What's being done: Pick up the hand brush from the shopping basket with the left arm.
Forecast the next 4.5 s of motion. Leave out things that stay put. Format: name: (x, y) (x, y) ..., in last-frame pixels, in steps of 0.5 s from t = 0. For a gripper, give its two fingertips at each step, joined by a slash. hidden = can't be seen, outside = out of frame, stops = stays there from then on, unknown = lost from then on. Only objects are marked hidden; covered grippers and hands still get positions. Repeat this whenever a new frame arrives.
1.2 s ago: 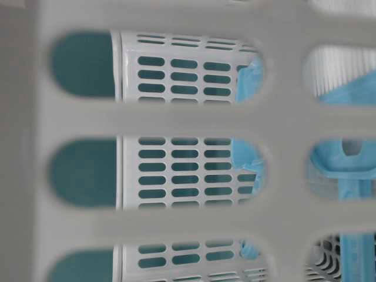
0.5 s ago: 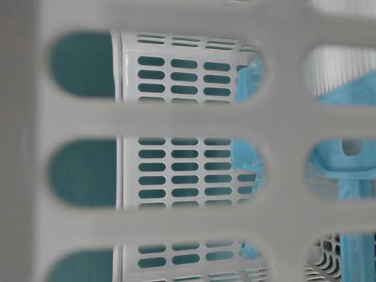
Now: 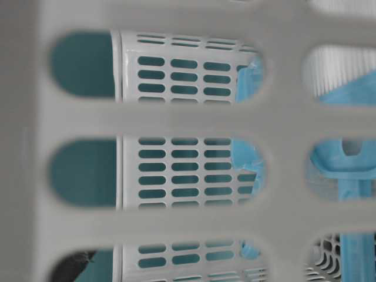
blue hand brush: (354, 120) (354, 120) (354, 120) (354, 120) (356, 121) (305, 108) hidden hidden hidden hidden
black robot gripper: outside (266, 244)/(282, 258) (331, 249)/(338, 268) (375, 244)/(375, 278) (375, 243)/(375, 278) (261, 220)/(278, 258) outside outside outside outside

